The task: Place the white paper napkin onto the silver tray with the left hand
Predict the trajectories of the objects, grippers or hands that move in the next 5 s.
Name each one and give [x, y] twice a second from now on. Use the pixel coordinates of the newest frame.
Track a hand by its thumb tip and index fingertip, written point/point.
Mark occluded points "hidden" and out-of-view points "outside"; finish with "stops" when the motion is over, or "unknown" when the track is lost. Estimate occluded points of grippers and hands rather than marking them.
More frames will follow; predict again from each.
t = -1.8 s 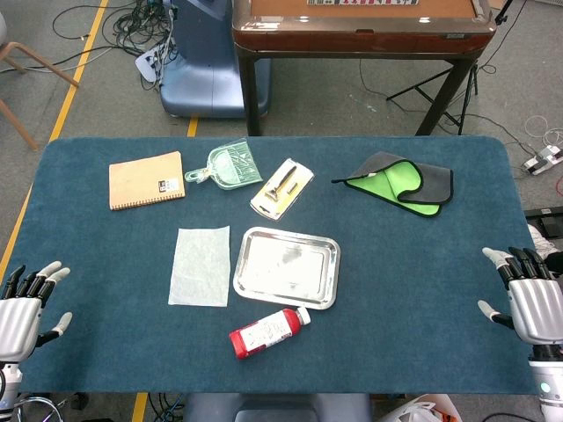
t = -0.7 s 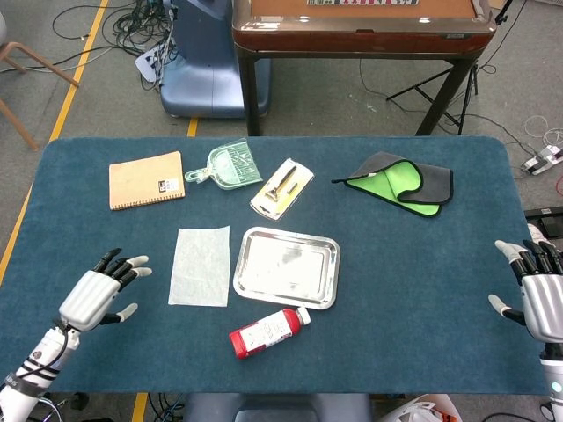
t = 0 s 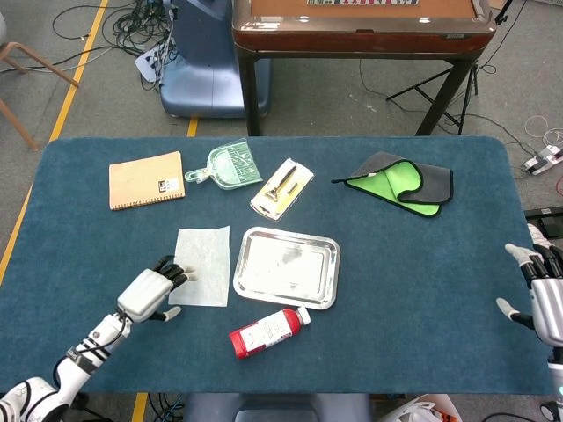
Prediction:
white paper napkin: [201, 266] [201, 266] [201, 266] [199, 266] [196, 260] [194, 251] [197, 242] [205, 234] [246, 247] [284, 269] [291, 273]
left robot hand: [179, 309]/[196, 278] [192, 309]/[208, 278] [199, 309]/[216, 279] [198, 307]/[215, 277] [196, 302]/[209, 273] [190, 288]/[197, 267] [194, 275]/[196, 265] [204, 261]/[205, 256] [237, 266]/[240, 261] [266, 283]/[270, 278] [261, 284]/[265, 279]
right robot hand: [498, 300]/[507, 245] [503, 302]/[512, 248] [506, 302]/[515, 248] [508, 303]/[518, 250] [507, 303]/[517, 250] [505, 302]/[515, 248] [507, 304]/[519, 250] [509, 304]/[521, 250] stops

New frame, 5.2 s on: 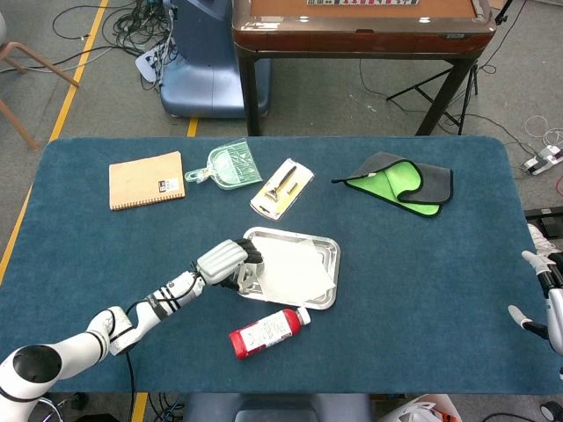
left robot hand: [253, 280]/[257, 275] [246, 272]/[252, 267] [246, 269]/[252, 262] [251, 282]/[259, 273] [255, 296]/[261, 288] [255, 297]/[260, 290] [252, 295]/[256, 285] [248, 289]/[253, 277] [247, 273]/[252, 262] [195, 245]/[201, 222] [128, 255]/[123, 225]
right robot hand: [509, 307]/[523, 253] [509, 308]/[523, 254] [512, 308]/[526, 254] [511, 308]/[526, 254] [513, 309]/[528, 255] [514, 309]/[530, 256] [515, 309]/[531, 256] [515, 309]/[532, 256] [519, 309]/[536, 255] [511, 307]/[523, 252] [499, 305]/[505, 251]

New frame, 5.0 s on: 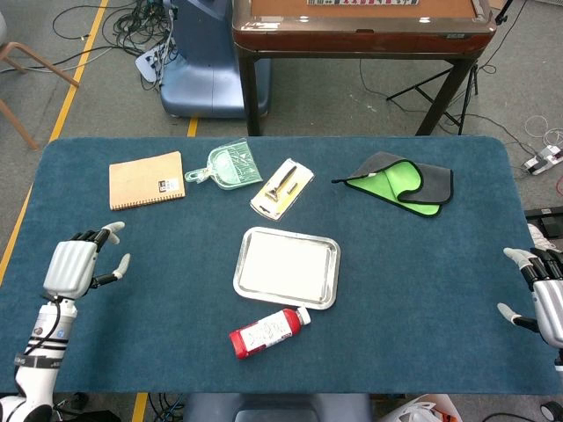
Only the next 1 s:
left robot hand: [128, 255]/[123, 225] [101, 283]/[93, 250] [101, 294]/[93, 260]
right robot hand: [499, 305]/[505, 251] [480, 306]/[479, 251] [462, 305]/[455, 253]

